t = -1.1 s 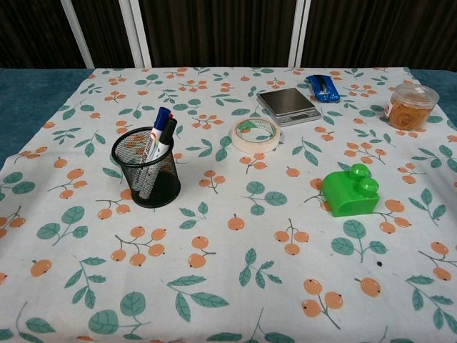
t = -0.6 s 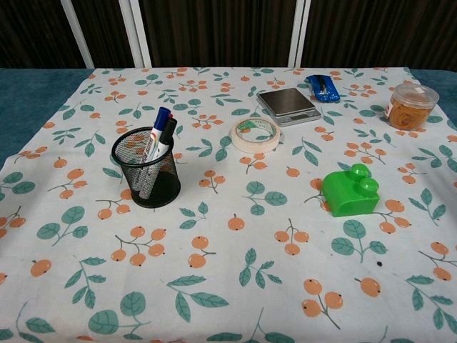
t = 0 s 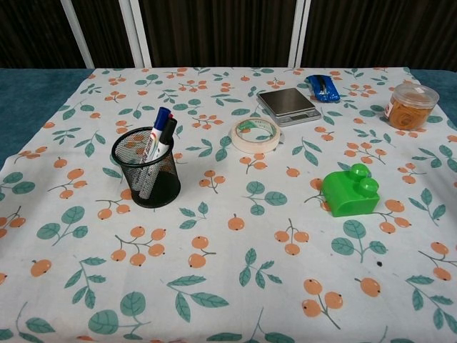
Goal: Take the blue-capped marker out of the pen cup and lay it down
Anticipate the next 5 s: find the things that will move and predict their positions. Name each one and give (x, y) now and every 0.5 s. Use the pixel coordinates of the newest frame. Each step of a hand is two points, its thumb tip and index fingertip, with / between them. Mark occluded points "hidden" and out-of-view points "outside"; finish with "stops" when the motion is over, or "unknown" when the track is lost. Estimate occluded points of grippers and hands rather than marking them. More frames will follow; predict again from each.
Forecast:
blue-capped marker: (149, 149) (149, 149) (149, 149) (149, 149) (149, 149) (149, 149) (149, 149) (149, 150) (147, 151) (144, 145) (115, 109)
five-fingered robot hand: outside outside outside (77, 104)/(97, 75) (139, 124)/(150, 99) (148, 121)/(156, 102) (156, 124)/(164, 109) (160, 129)/(164, 117) (157, 130)/(159, 116) (148, 121)/(150, 108) (107, 79)/(110, 63)

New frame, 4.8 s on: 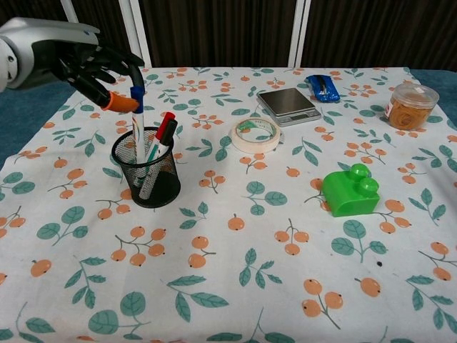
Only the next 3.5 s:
blue-capped marker: (139, 134) (78, 73) (30, 136) (57, 177) (77, 185) (98, 195) (98, 199) (98, 199)
five-fingered robot hand: (137, 106)/(141, 92) (61, 39)/(63, 20) (10, 105)/(19, 90) (41, 146)/(48, 134) (66, 151)/(76, 143) (65, 124)/(84, 97) (32, 64)/(43, 14) outside

